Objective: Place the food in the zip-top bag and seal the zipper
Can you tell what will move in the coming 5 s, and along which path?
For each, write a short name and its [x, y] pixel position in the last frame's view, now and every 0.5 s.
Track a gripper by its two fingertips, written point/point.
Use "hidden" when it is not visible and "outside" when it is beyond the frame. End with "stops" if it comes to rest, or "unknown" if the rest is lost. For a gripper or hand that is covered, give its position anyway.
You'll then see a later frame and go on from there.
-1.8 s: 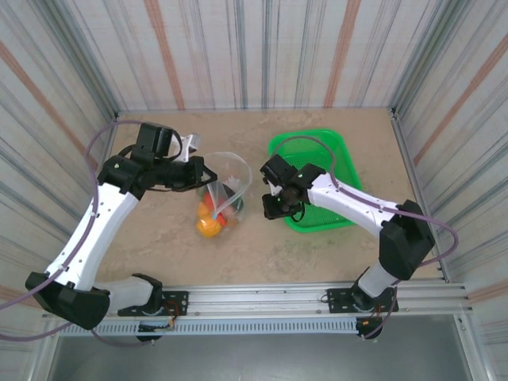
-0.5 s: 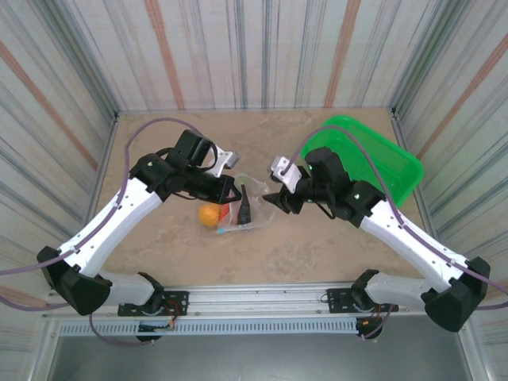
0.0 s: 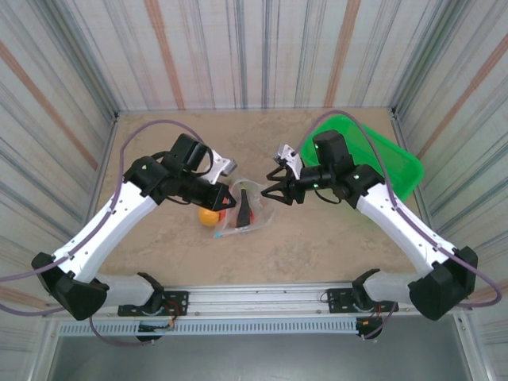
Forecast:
clear zip-top bag of toy food: [237, 206] [237, 207] [240, 195] [250, 185] [263, 187] [263, 187] [268, 183] [269, 179] [270, 177] [273, 186] [270, 196]
robot's left gripper: [233, 204]/[234, 205] [233, 216]/[233, 216] [221, 190]/[221, 190] [192, 188]/[210, 197] [214, 193]/[225, 207] [232, 191]/[239, 206] [231, 179]/[239, 191] [237, 179]/[237, 180] [235, 169]/[236, 171] [234, 187]/[234, 189] [239, 188]/[239, 190]
robot's right gripper: [263, 194]/[268, 179] [255, 188]/[256, 185] [258, 158]/[258, 158] [278, 149]/[279, 149] [285, 156]/[285, 155] [280, 157]/[280, 157] [288, 151]/[288, 151] [289, 149]/[289, 149] [303, 145]/[304, 145] [287, 153]/[302, 144] [278, 186]/[287, 169]

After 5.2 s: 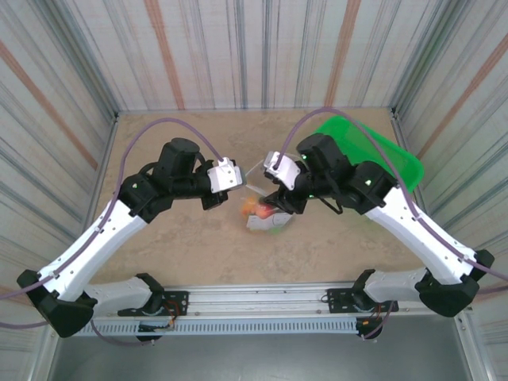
clear zip-top bag of toy food: [268, 195] [265, 196] [263, 194] [265, 191] [265, 191] [264, 192] [264, 193] [264, 193] [264, 193] [261, 194] [257, 195]
robot's left gripper: [240, 184]/[240, 186] [238, 186]/[238, 189] [241, 183]/[243, 191] [228, 166]/[237, 181] [243, 162]/[249, 177] [245, 157]/[251, 169] [250, 165]/[252, 172] [250, 165]/[252, 171] [252, 166]/[252, 166] [242, 162]/[242, 162] [240, 173]/[240, 173]
robot's right gripper: [266, 201]/[274, 183] [268, 186]/[270, 179] [256, 184]/[256, 184] [268, 180]/[268, 180] [261, 183]/[261, 183] [260, 186]/[260, 186] [262, 185]/[262, 185] [262, 185]/[262, 185] [262, 185]/[262, 185] [274, 167]/[281, 154] [253, 178]/[255, 163]

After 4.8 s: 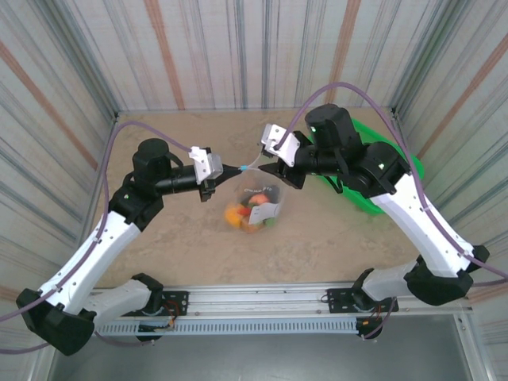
clear zip-top bag of toy food: [257, 194] [257, 197] [256, 199] [256, 199] [256, 198] [254, 196] [251, 190] [248, 180] [239, 173] [225, 168] [218, 171]
robot's left gripper: [240, 171]/[240, 171] [240, 175]/[240, 175] [240, 177]/[240, 177] [240, 178]/[240, 178] [239, 177]/[239, 177] [234, 170]/[234, 170] [227, 155]/[227, 155] [232, 138]/[232, 138] [205, 134]/[205, 134] [182, 131]/[182, 131] [172, 129]/[173, 129]
robot's right gripper: [262, 169]/[266, 154] [245, 178]/[246, 167] [243, 178]/[243, 171] [243, 180]/[243, 173] [243, 177]/[243, 175] [243, 170]/[243, 169] [247, 158]/[248, 157] [244, 153]/[245, 152] [243, 151]/[244, 150] [250, 154]/[251, 153] [267, 167]/[268, 166]

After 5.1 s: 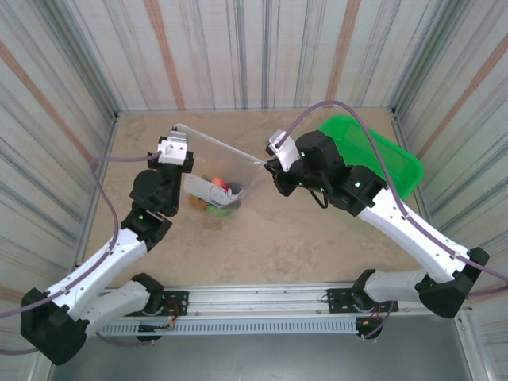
clear zip-top bag of toy food: [217, 171] [230, 190] [242, 208] [257, 199] stops
green plastic basket: [362, 164] [362, 164] [362, 164] [362, 164] [362, 164] [359, 162] [350, 152] [326, 129] stops
robot's left gripper: [172, 129]/[173, 129] [177, 145]/[177, 145] [191, 171]/[191, 172] [200, 156]/[223, 157] [183, 136]/[212, 139] [178, 156]/[208, 162] [190, 171]/[217, 186] [177, 161]/[206, 173] [150, 171]/[179, 173] [152, 183]/[178, 184] [157, 175]/[183, 176]
robot's right gripper: [268, 166]/[269, 165] [275, 170]/[276, 169] [292, 170]/[294, 169] [284, 147]/[301, 142] [326, 148]/[350, 150] [394, 183]/[413, 202] [374, 170]/[385, 183] [352, 147]/[374, 158] [340, 190]/[363, 193] [338, 179]/[361, 179] [336, 175]/[361, 176]

